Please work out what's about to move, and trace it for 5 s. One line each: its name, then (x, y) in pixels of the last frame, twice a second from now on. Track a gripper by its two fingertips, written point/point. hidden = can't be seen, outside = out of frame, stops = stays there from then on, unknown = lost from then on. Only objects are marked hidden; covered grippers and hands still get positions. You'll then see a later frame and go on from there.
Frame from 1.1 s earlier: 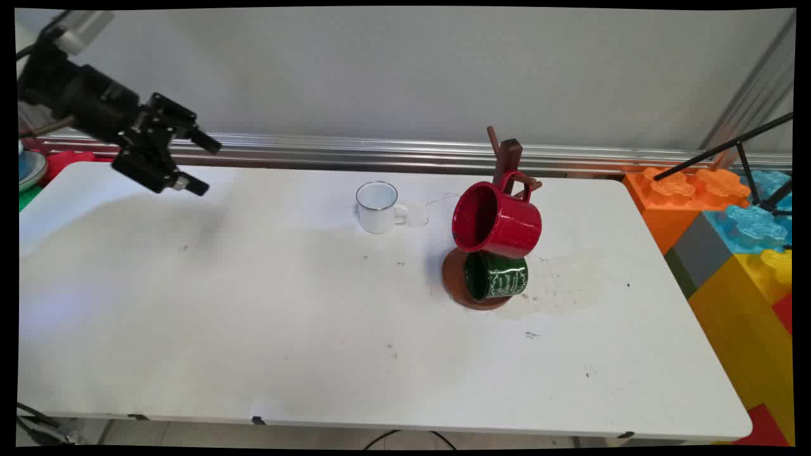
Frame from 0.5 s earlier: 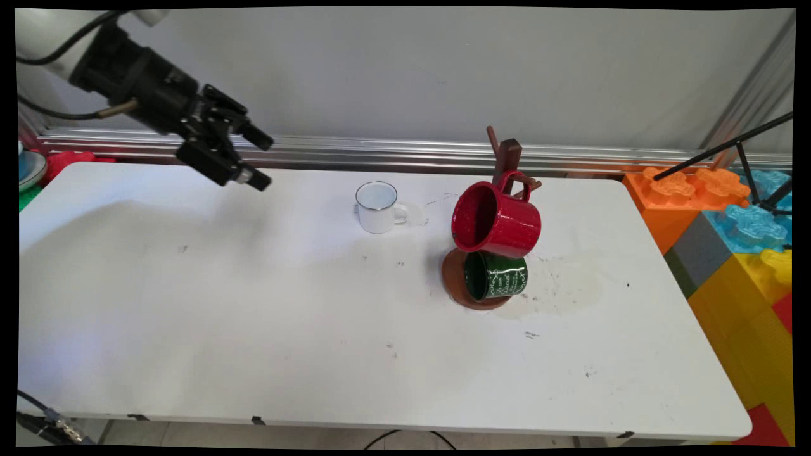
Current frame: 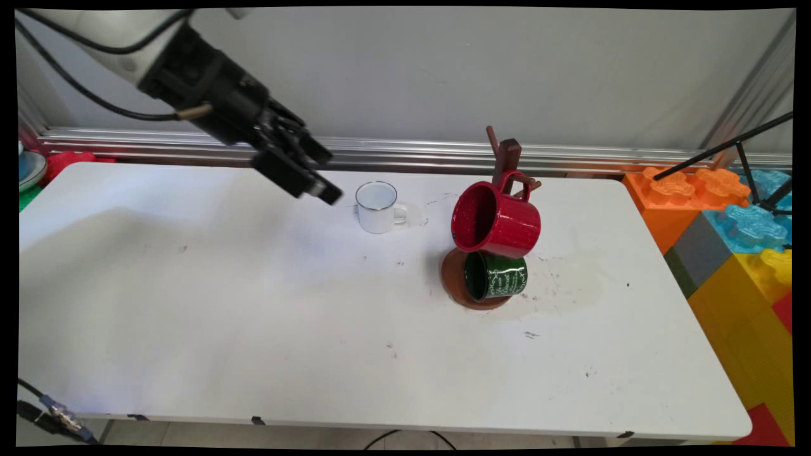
red mug: (498, 218) (498, 218) (498, 218) (498, 218) (498, 218) (498, 217) (500, 215) (505, 213) (512, 212) (487, 204) (412, 185)
black robot gripper: (338, 198)/(329, 158) (392, 218)/(382, 181) (446, 239)/(434, 204) (492, 256)/(478, 222) (504, 254)/(488, 222) (513, 251)/(496, 222) (513, 241)/(502, 223) (515, 234)/(508, 225) (518, 235)/(513, 226) (487, 229)/(484, 219) (407, 207)/(405, 197)

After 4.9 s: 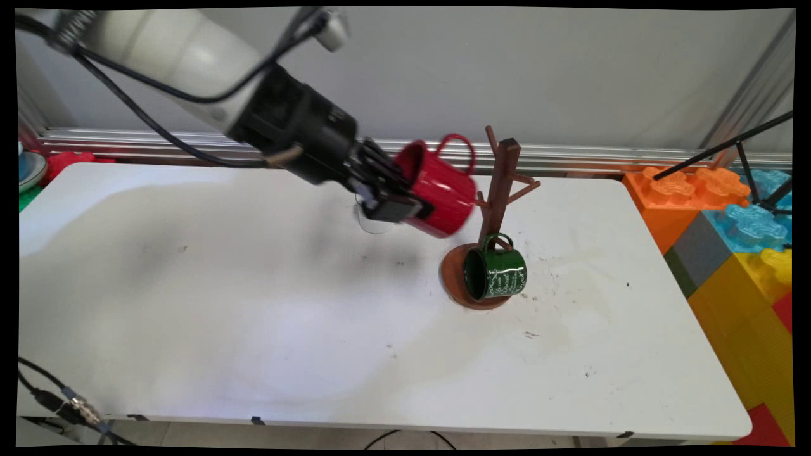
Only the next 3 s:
red mug: (433, 187) (355, 177) (326, 190) (300, 204) (312, 218) (326, 231) (337, 241)
black robot gripper: (430, 210)/(427, 200) (345, 200)/(345, 189) (314, 211)/(315, 202) (286, 225)/(288, 216) (298, 238)/(300, 229) (314, 251)/(315, 242) (326, 261)/(326, 252)

